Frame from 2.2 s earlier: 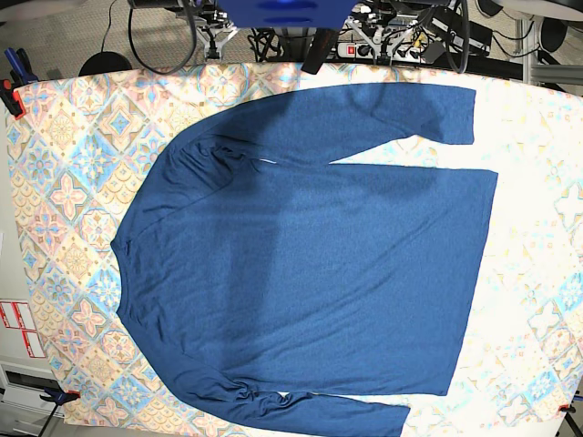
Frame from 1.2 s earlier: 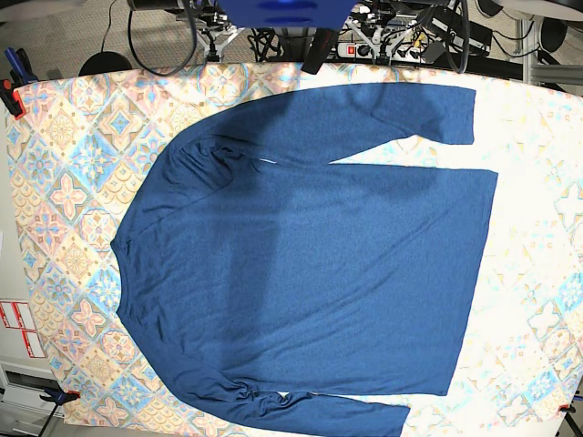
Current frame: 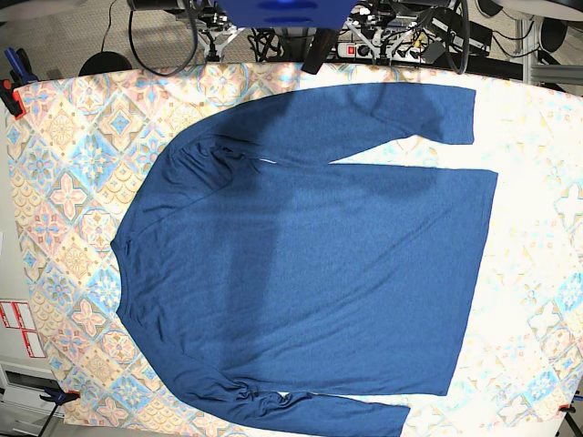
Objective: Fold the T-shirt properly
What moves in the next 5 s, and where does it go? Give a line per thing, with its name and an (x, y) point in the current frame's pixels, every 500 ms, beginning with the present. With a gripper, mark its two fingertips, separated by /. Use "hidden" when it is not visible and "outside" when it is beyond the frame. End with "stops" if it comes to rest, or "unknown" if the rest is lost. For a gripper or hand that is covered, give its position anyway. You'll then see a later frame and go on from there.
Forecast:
robot's left gripper: (364, 25)/(364, 25) (384, 2)/(383, 2) outside (423, 14)/(422, 13) (429, 62)/(429, 62) (461, 88)/(444, 94) (455, 81)/(442, 90) (448, 98)/(443, 102) (434, 100)/(433, 100) stops
robot's right gripper: (229, 15)/(229, 15) outside outside outside (122, 30)/(122, 30) (152, 71)/(151, 71) (156, 78)/(156, 78) (156, 89)/(156, 89) (162, 124)/(151, 124) (182, 150)/(164, 149) (160, 161)/(142, 158)

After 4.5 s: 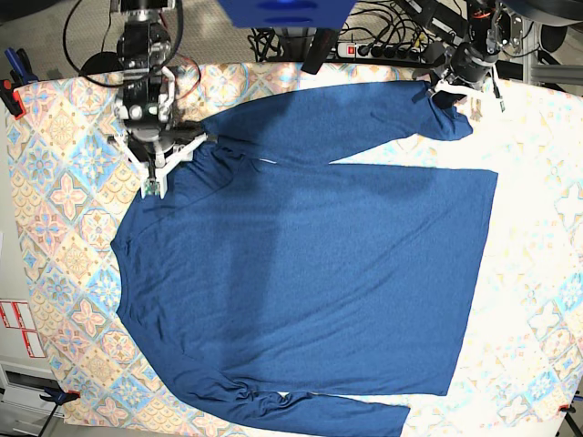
blue long-sleeved T-shirt: (301, 263) (301, 263) (301, 263) (301, 263) (301, 263) (301, 263) (300, 268) (299, 272) (298, 284) (299, 294) (299, 294)
robot's left gripper: (434, 100)/(433, 101) (434, 100)/(434, 100) (434, 100)/(433, 100) (434, 100)/(433, 100) (434, 100)/(433, 100) (434, 100)/(433, 100) (434, 100)/(433, 101) (455, 139)/(454, 139) (481, 211)/(480, 211) (479, 197)/(477, 199) (481, 162)/(460, 176)
robot's right gripper: (182, 150)/(164, 149) (160, 161)/(142, 158) (162, 155)/(145, 152) (170, 156)/(153, 153) (174, 160)/(157, 157) (186, 162)/(167, 158) (185, 158)/(181, 157) (167, 164)/(166, 163) (166, 193)/(165, 192) (169, 203)/(168, 203) (169, 200)/(168, 200)

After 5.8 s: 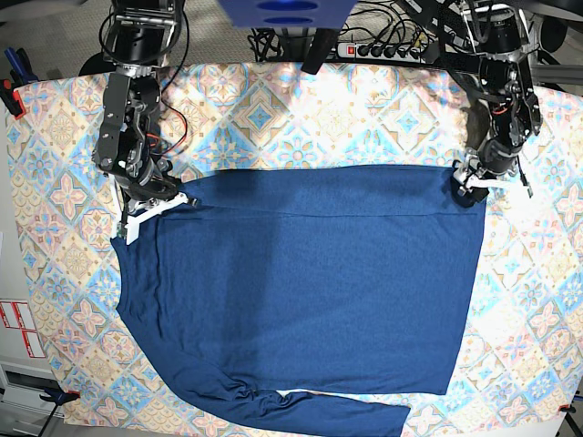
robot's left gripper: (472, 179)/(453, 196) (449, 172)/(448, 172) (462, 134)/(462, 135) (472, 173)/(472, 174) (476, 214)/(475, 214) (478, 230)/(478, 230) (490, 227)/(489, 227) (476, 225)/(476, 225) (477, 211)/(466, 217) (487, 199)/(476, 205) (474, 192)/(464, 198)
robot's right gripper: (170, 200)/(170, 200) (169, 191)/(168, 191) (164, 162)/(163, 162) (160, 196)/(160, 196) (167, 212)/(166, 211) (169, 220)/(168, 220) (171, 223)/(170, 223) (172, 232)/(171, 232) (174, 236)/(162, 231) (164, 223)/(151, 218) (161, 223)/(149, 218)

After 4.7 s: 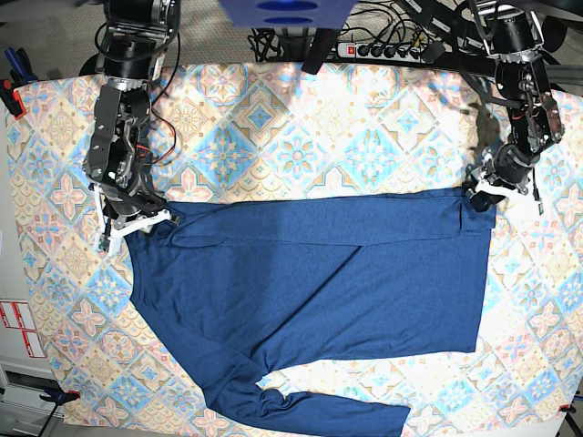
blue long-sleeved T-shirt: (303, 292) (303, 292) (303, 292) (303, 292) (303, 292) (303, 292) (303, 292) (303, 292) (303, 292) (303, 292) (304, 277)
robot's left gripper: (480, 200)/(469, 205) (483, 175)/(469, 187) (470, 185)/(454, 202) (471, 193)/(455, 210) (470, 188)/(455, 206) (470, 188)/(455, 206) (456, 200)/(449, 208) (454, 199)/(453, 199) (454, 199)/(453, 200) (454, 199)/(453, 200) (465, 184)/(464, 185)
robot's right gripper: (160, 223)/(147, 217) (161, 223)/(149, 218) (162, 223)/(150, 218) (162, 217)/(150, 212) (163, 217)/(150, 211) (163, 217)/(151, 211) (163, 216)/(151, 211) (165, 210)/(153, 205) (153, 205)/(137, 192) (171, 229)/(159, 214) (144, 199)/(143, 196)

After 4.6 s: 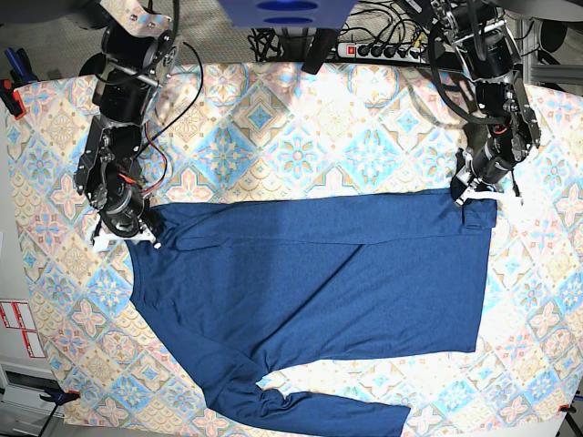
blue long-sleeved T-shirt: (303, 292) (304, 273) (302, 237) (301, 226) (301, 219) stops
robot's left gripper: (454, 199)/(453, 199) (465, 180)/(464, 181) (466, 136)/(465, 137) (466, 119)/(464, 120) (474, 105)/(461, 112) (507, 108)/(495, 119) (541, 141)/(531, 153) (555, 174)/(543, 187) (553, 160)/(539, 171) (563, 204)/(550, 216) (520, 243)/(508, 258)
robot's right gripper: (169, 227)/(161, 216) (140, 194)/(139, 192) (125, 154)/(123, 152) (124, 137)/(121, 133) (116, 130)/(107, 118) (103, 167)/(93, 155) (102, 171)/(92, 159) (121, 187)/(109, 176) (128, 189)/(116, 179) (136, 186)/(124, 176) (167, 209)/(153, 201)

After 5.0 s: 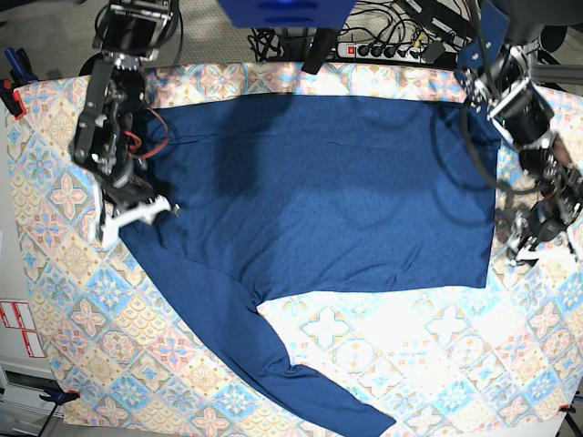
blue long-sleeved T-shirt: (301, 219) (301, 219) (301, 219) (301, 219) (300, 218) (299, 216) (299, 216) (299, 216) (300, 214) (296, 206) (293, 199)
robot's left gripper: (520, 243)/(508, 258) (484, 246)/(469, 259) (492, 244)/(479, 257) (467, 248)/(453, 260) (469, 245)/(468, 246) (475, 238)/(474, 239) (476, 238)/(474, 239) (475, 238)/(474, 239) (483, 248)/(481, 249) (488, 225)/(487, 225) (490, 205)/(488, 205)
robot's right gripper: (167, 209)/(153, 201) (179, 213)/(163, 206) (179, 213)/(163, 207) (180, 213)/(164, 206) (169, 231)/(153, 225) (149, 270)/(126, 263) (156, 245)/(133, 246) (152, 242)/(151, 242) (141, 232)/(140, 232) (132, 209)/(131, 209) (125, 178)/(124, 178)

